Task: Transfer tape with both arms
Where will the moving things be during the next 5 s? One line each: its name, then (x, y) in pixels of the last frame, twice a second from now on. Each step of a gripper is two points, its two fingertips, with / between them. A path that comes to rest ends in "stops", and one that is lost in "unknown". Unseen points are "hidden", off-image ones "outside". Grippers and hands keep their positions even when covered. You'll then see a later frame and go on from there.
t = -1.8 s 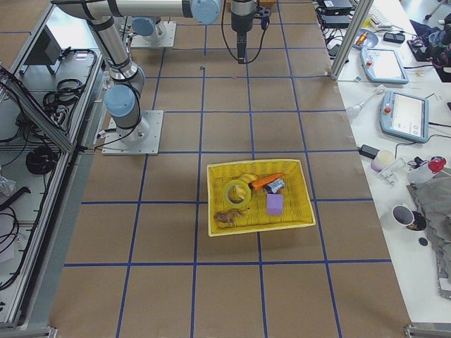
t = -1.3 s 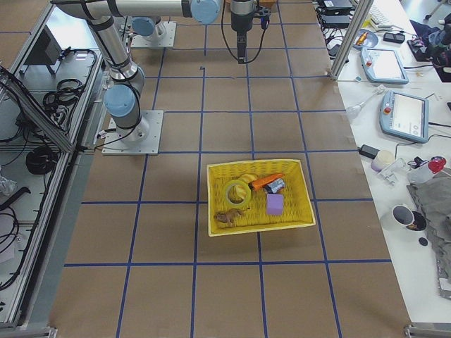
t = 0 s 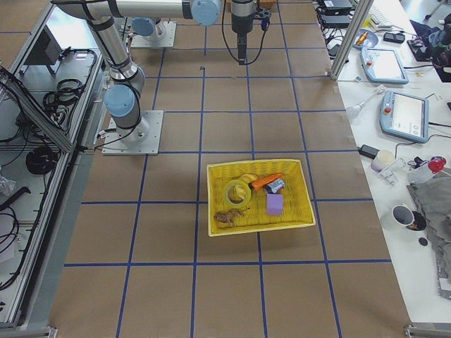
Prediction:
yellow tape roll: (237, 193) (237, 193) (237, 193) (237, 193) (237, 193) (237, 194) (237, 196) (237, 199) (241, 183) (249, 146) (257, 108)
brown toy animal: (228, 217) (228, 217) (228, 217) (228, 217) (228, 217) (229, 218) (231, 221) (232, 225) stops
robot's right gripper: (242, 51)/(242, 64) (242, 51)/(242, 65) (243, 57)/(244, 71) (245, 95)/(248, 113) (248, 146)/(246, 168) (246, 172)/(240, 194) (244, 178)/(237, 198) (241, 184)/(237, 197) (240, 182)/(239, 187) (250, 150)/(248, 154) (265, 91)/(263, 94)

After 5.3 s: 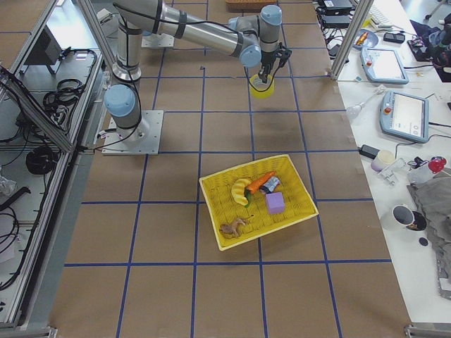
yellow tape roll: (261, 86) (258, 79) (255, 72) stops
robot's left gripper: outside outside outside outside outside outside outside (258, 18)/(260, 27) (263, 52)/(264, 61) (259, 63)/(259, 72) (258, 62)/(258, 72)
robot's right gripper: (266, 79)/(264, 82) (264, 70)/(262, 72) (261, 66)/(258, 69) (264, 58)/(258, 66) (272, 59)/(268, 72) (261, 63)/(262, 78) (250, 50)/(251, 64) (245, 49)/(246, 63) stops

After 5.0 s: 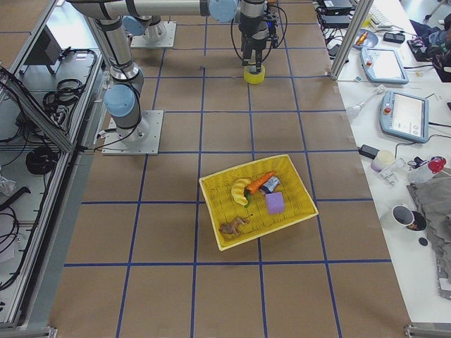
yellow tape roll: (254, 74) (255, 73) (259, 56) (263, 42) hidden hidden hidden hidden hidden hidden hidden
robot's left gripper: (258, 63)/(258, 72) (255, 67)/(255, 72) (258, 56)/(258, 58) (264, 12)/(264, 13) outside outside outside outside outside outside outside

